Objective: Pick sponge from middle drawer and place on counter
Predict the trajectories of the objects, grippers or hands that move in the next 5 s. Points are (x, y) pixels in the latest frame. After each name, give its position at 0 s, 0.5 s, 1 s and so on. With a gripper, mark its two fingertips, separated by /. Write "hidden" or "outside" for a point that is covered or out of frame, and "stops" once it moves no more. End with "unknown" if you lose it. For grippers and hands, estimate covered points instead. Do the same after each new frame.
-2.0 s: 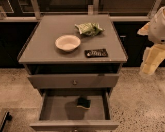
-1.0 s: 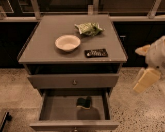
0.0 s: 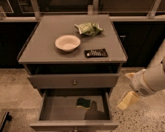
robot gripper with yellow fingers: (119, 108)/(125, 75) (112, 115)/(122, 85) (106, 122)/(120, 95) (103, 122)/(117, 96) (97, 127)/(111, 102) (88, 125)/(101, 102) (83, 121)/(97, 100) (83, 118)/(97, 98) (81, 112)/(93, 92) (82, 112)/(94, 92) (80, 112)/(94, 93)

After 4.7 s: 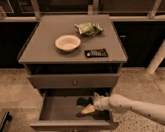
green and yellow sponge: (84, 103) (84, 103) (84, 103) (84, 103) (83, 104) (82, 103) (82, 103) (83, 104) (85, 106) (88, 104) (92, 102)
robot gripper with yellow fingers: (82, 112)/(94, 93) (80, 111)/(93, 93) (77, 111)/(92, 94) (76, 112)/(90, 96) (77, 111)/(89, 98) (78, 108)/(88, 99) (79, 107)/(88, 99) (80, 108)/(88, 100) (82, 111)/(88, 102) (85, 109)/(92, 100) (89, 108)/(95, 97)

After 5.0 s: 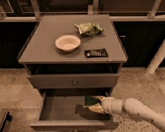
green and yellow sponge: (92, 102) (93, 97) (94, 93) (97, 87) (96, 84) (95, 65) (95, 57) (95, 53) (97, 46) (99, 40) (103, 36)
robot gripper with yellow fingers: (89, 108)/(95, 97) (90, 104)/(95, 92) (91, 100)/(95, 86) (95, 95)/(99, 79) (94, 91)/(98, 75) (94, 73)/(96, 56) (93, 65)/(95, 47) (94, 61)/(96, 43) (97, 54)/(97, 37) (99, 47)/(99, 32) (103, 43)/(104, 28)

